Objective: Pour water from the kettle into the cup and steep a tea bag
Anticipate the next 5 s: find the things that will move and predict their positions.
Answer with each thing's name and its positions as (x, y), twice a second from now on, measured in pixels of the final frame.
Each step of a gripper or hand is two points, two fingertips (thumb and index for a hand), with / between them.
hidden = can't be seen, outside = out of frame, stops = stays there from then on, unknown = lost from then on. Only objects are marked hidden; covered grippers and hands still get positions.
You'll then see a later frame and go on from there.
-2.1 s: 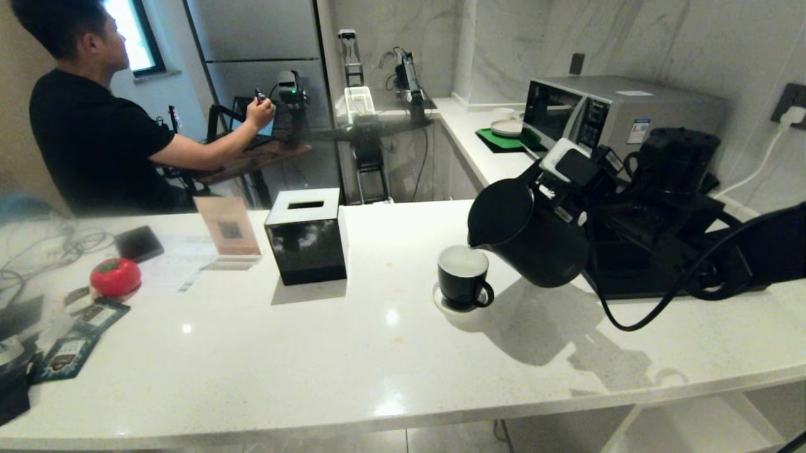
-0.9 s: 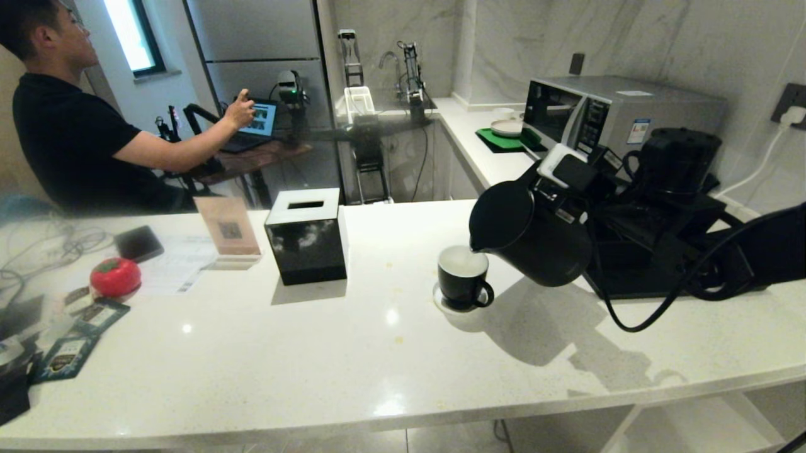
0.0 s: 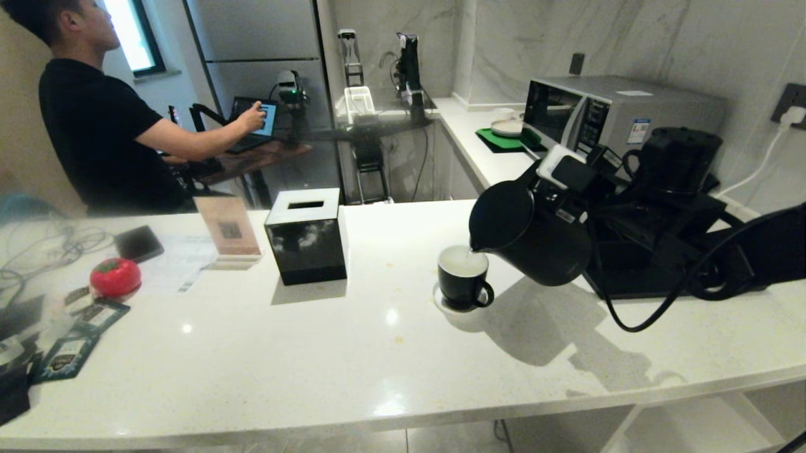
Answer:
black electric kettle: (531, 230) (532, 229) (533, 230) (543, 226) (552, 222) (569, 216) (615, 204) (678, 215) (742, 226) (746, 232) (751, 238)
human hand on the right: (253, 108)/(261, 102) (267, 116)/(275, 112) (271, 118)/(280, 115) (275, 119)/(285, 115) (280, 119)/(290, 115) (284, 120)/(294, 116) (285, 120)/(296, 116) (280, 116)/(290, 113) (275, 113)/(285, 109) (252, 106)/(262, 100) (239, 99)/(252, 99)
robot's right gripper: (544, 167)/(554, 154) (546, 164)/(556, 151) (548, 167)/(559, 154) (553, 166)/(565, 154) (566, 159)/(579, 148) (607, 152)/(623, 142) (669, 143)/(687, 136) (756, 152)/(778, 149) outside outside outside

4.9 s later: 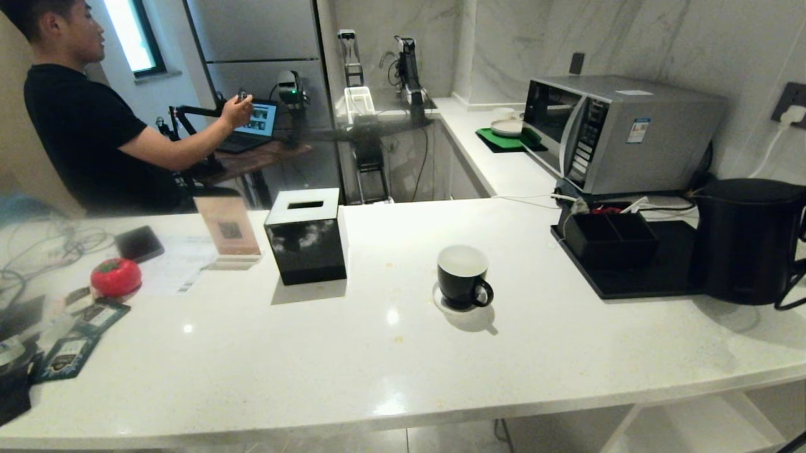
black electric kettle: (752, 239) (745, 234) (735, 233) (726, 231) (721, 228) (718, 227) stops
human hand on the right: (237, 97)/(251, 96) (253, 115)/(263, 122) (264, 127)/(271, 139) (249, 101)/(262, 106) (238, 86)/(255, 89) (237, 92)/(254, 98) (240, 86)/(254, 92) (243, 79)/(253, 86) (256, 81)/(265, 88) (270, 86)/(279, 93) (279, 91)/(288, 99)
human hand on the left: outside outside outside outside outside (178, 116)/(184, 104) (183, 114)/(190, 104) (189, 112)/(198, 103) (196, 111)/(207, 103) (206, 111)/(217, 103) (218, 113)/(228, 105)
robot's right gripper: outside outside (794, 204)/outside (785, 203)/(802, 205) (773, 202)/(790, 204) (770, 205)/(786, 207) (766, 209)/(782, 212) (765, 211)/(781, 213) (765, 211)/(781, 213) (757, 210)/(794, 215) (753, 211)/outside

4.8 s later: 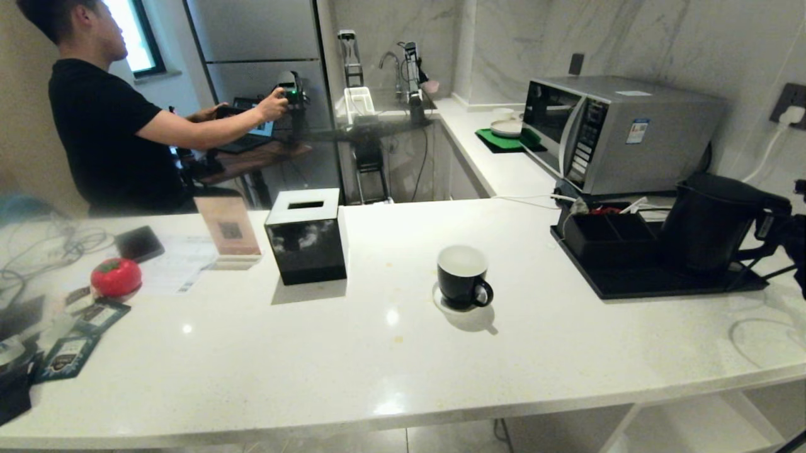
human hand on the right: (277, 89)/(286, 98) (281, 93)/(290, 99) (278, 91)/(288, 97) (268, 84)/(277, 89) (270, 106)/(277, 103) (274, 115)/(282, 116) (275, 121)/(285, 125) stops
human hand on the left: (215, 112)/(225, 104) (222, 114)/(233, 107) (220, 115)/(230, 107) (211, 112)/(221, 104) (201, 113)/(212, 104) outside outside outside outside (203, 118)/(210, 121) outside
robot's right gripper: (755, 210)/(805, 218) (749, 216)/outside (749, 221)/outside (755, 232)/outside (771, 255)/outside (786, 279)/outside outside outside outside outside outside

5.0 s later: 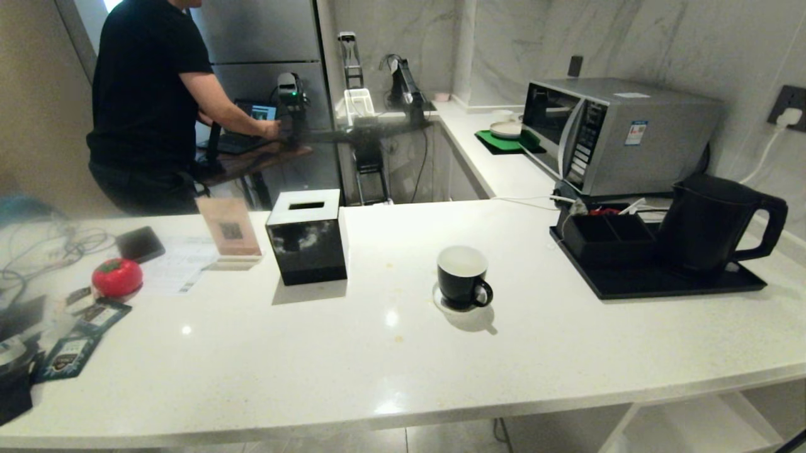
human hand on the right: (272, 123)/(281, 123) (273, 123)/(282, 123) (273, 124)/(282, 124) (273, 123)/(282, 123) (273, 123)/(282, 123) (271, 119)/(279, 117) (268, 115)/(277, 112) (260, 106)/(269, 104) (244, 89)/(254, 91) (209, 76)/(221, 81) (208, 77)/(220, 81)
robot's right gripper: outside outside outside outside outside outside outside outside (777, 163)/(778, 163) (696, 168)/(697, 168) (647, 185)/(648, 185)

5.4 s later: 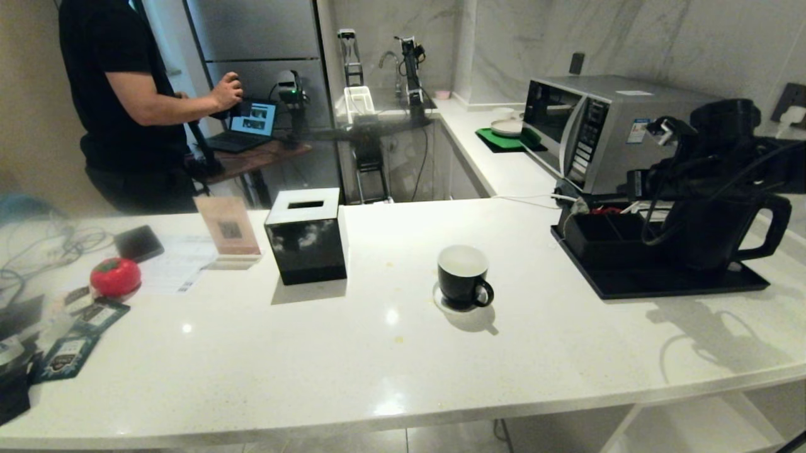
human hand on the right: (229, 76)/(239, 79) (247, 101)/(256, 98) (253, 112)/(262, 109) (255, 108)/(266, 104) (260, 110)/(270, 105) (261, 109)/(271, 105) (256, 99)/(267, 94) (256, 101)/(266, 96) (260, 111)/(271, 109) (266, 122)/(278, 122) (270, 128)/(283, 131)
human hand on the left: (178, 97)/(185, 96) (189, 99)/(199, 100) (193, 98)/(203, 100) (198, 98)/(208, 98) (202, 99)/(212, 99) (201, 99)/(211, 99) (194, 98)/(202, 97) outside outside outside outside
robot's right gripper: (618, 189)/(619, 189) (599, 202)/(600, 202) (589, 200)/(606, 199) (579, 193)/(612, 189) (573, 194)/(611, 189) (570, 198)/(610, 193) (568, 198)/(609, 193) (568, 202)/(608, 197) (582, 199)/(593, 198) (586, 199)/(588, 198) (589, 189)/(591, 189)

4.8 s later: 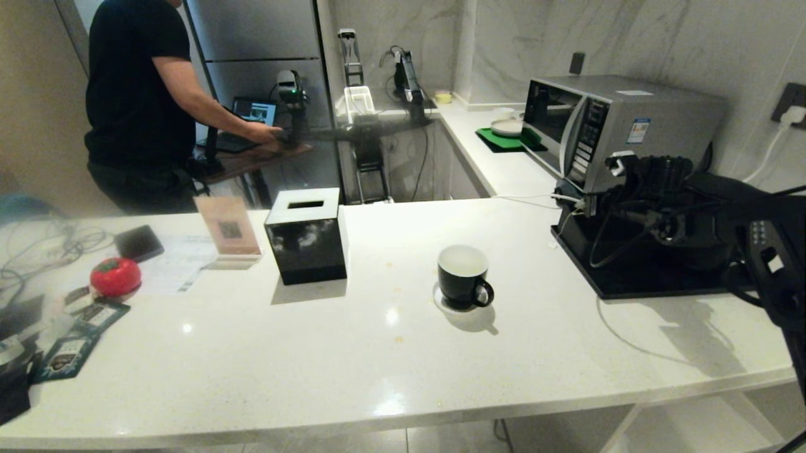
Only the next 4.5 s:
tea bag with green tag: (579, 206) (582, 205) (588, 191) (599, 174) (620, 152) (647, 138) (674, 124) (665, 105) (640, 113) (618, 117)
human hand on the right: (270, 128)/(282, 130) (272, 128)/(284, 133) (273, 130)/(286, 135) (275, 131)/(288, 135) (277, 130)/(291, 131) (279, 132)/(293, 134) (281, 134)/(294, 138) (282, 136)/(296, 140) (280, 135)/(293, 138) (275, 126)/(289, 131)
robot's right gripper: (588, 194)/(589, 194) (593, 180)/(594, 180) (598, 169)/(599, 169) (608, 155)/(609, 154) (625, 138)/(627, 138) (653, 131)/(655, 130) (681, 111)/(684, 111) (671, 85)/(673, 84) (642, 94)/(645, 93) (623, 95)/(625, 94)

